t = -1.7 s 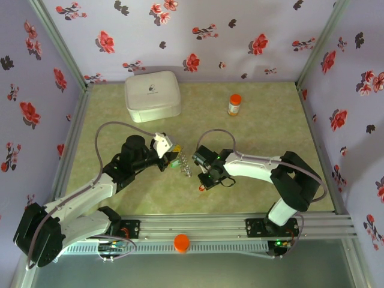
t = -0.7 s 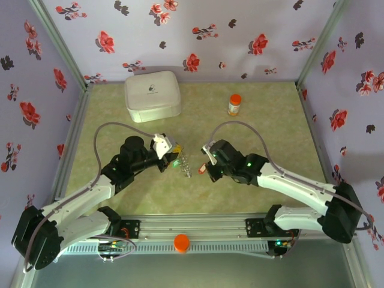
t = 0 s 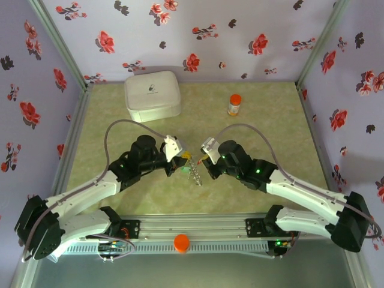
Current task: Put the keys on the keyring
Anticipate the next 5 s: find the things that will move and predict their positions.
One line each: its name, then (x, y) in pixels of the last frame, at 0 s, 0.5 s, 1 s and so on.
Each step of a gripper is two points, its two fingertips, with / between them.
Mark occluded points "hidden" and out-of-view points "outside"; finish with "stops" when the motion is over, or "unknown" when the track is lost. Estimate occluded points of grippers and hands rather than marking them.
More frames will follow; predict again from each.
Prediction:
metal keyring holder with rings: (194, 171) (193, 176) (193, 179) (193, 180) stops
key with green tag: (187, 169) (189, 175) (190, 178) stops
key with red tag: (200, 161) (200, 164) (200, 166) hidden hidden hidden hidden hidden hidden hidden (202, 175)
robot's left gripper: (191, 156)/(191, 156) (190, 162)/(190, 162) (189, 165)/(189, 165) (190, 167)/(190, 167) (191, 167)/(191, 167) (192, 166)/(192, 166) (191, 167)/(191, 167) (191, 168)/(191, 168) (191, 168)/(191, 168) (194, 168)/(194, 168) (194, 171)/(194, 171)
robot's right gripper: (204, 158)/(204, 158) (202, 160)/(202, 160) (200, 166)/(200, 166) (197, 167)/(197, 167) (197, 165)/(197, 165) (197, 165)/(197, 165) (196, 166)/(196, 166) (195, 167)/(195, 167) (195, 168)/(195, 168) (201, 165)/(201, 164) (203, 173)/(203, 172)

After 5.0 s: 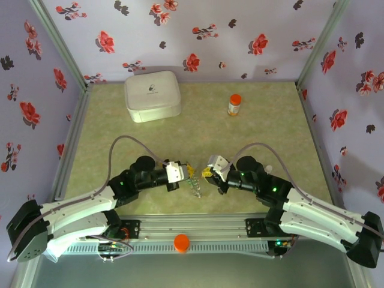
metal keyring holder with rings: (194, 182) (197, 182) (198, 182) (196, 181) (196, 181) (196, 180) (195, 175) (197, 172) (196, 172) stops
key with red tag: (202, 175) (200, 172) (199, 171) (200, 170) (199, 170) (200, 164) (203, 160) (199, 161) stops
robot's left gripper: (194, 171)/(194, 171) (196, 170)/(196, 170) (196, 169)/(196, 169) (196, 169)/(196, 169) (196, 170)/(196, 170) (196, 169)/(196, 169) (194, 163)/(194, 163) stops
robot's right gripper: (203, 173)/(204, 172) (200, 171)/(200, 171) (200, 171)/(200, 170) (201, 170)/(201, 170) (200, 170)/(200, 170) (202, 161)/(202, 161) (205, 157)/(206, 157) (201, 160)/(201, 160) (200, 160)/(200, 160) (201, 158)/(201, 158) (205, 155)/(205, 155)

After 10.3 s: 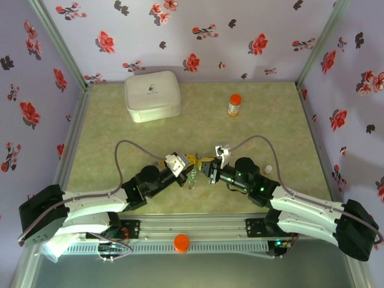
metal keyring holder with rings: (193, 172) (195, 172) (199, 171) (196, 171) (196, 171) (200, 171) (200, 175) (200, 180) (199, 183) (194, 185) (197, 181)
key with red tag: (197, 162) (198, 161) (198, 160) (198, 161) (199, 161) (199, 160) (200, 166) (201, 171) stops
robot's left gripper: (196, 158)/(196, 158) (196, 158)/(196, 158) (196, 158)/(196, 158) (197, 158)/(197, 158) (197, 159)/(197, 159) (198, 159)/(198, 159) (198, 158)/(198, 158) (194, 162)/(194, 162) (196, 169)/(196, 169) stops
robot's right gripper: (199, 161)/(199, 161) (201, 158)/(201, 158) (200, 157)/(201, 157) (200, 157)/(200, 157) (203, 156)/(203, 156) (201, 157)/(203, 156) (206, 159)/(213, 155) (206, 172)/(208, 165) (203, 172)/(205, 166) (202, 173)/(202, 173) (201, 174)/(202, 168)

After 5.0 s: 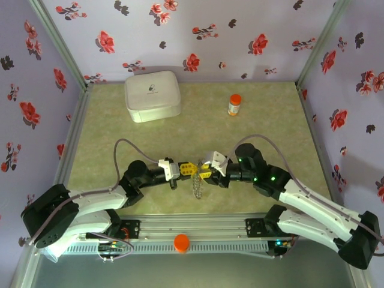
metal keyring holder with rings: (197, 181) (199, 183) (200, 184) (197, 188) (196, 188) (194, 189) (196, 187) (195, 187) (191, 188) (194, 188) (197, 188)
key with red tag: (200, 172) (201, 173) (202, 175) (198, 178) (197, 178) (198, 177) (198, 179) (197, 176) (196, 179) (198, 181) (199, 182)
robot's left gripper: (198, 168)/(198, 168) (199, 168)/(199, 168) (194, 161)/(196, 173) (195, 172)/(196, 180) (196, 177)/(196, 177) (194, 178)/(194, 178) (195, 176)/(195, 176) stops
robot's right gripper: (201, 174)/(202, 168) (199, 170)/(200, 169) (203, 173)/(203, 173) (200, 178)/(200, 178) (199, 178)/(199, 176) (203, 180)/(205, 172) (200, 177)/(201, 174) (199, 178)/(199, 178) (199, 179)/(199, 179) (201, 179)/(202, 175) (199, 176)/(199, 174)

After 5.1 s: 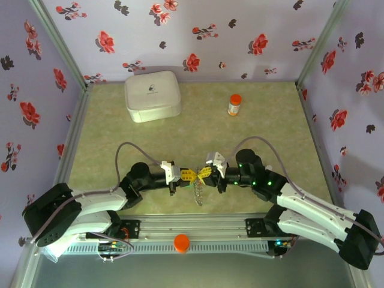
key with green tag: (192, 185) (195, 184) (196, 187) (195, 189) (193, 187) (194, 188) (199, 186) (201, 184) (199, 178) stops
robot's right gripper: (199, 176)/(199, 175) (201, 178)/(201, 178) (200, 180)/(200, 180) (204, 183)/(206, 176) (204, 180)/(204, 177) (203, 180)/(203, 179) (203, 179)/(206, 172) (204, 176)/(208, 169) (203, 175)/(203, 174) (204, 175)/(204, 174) (203, 181)/(203, 181)

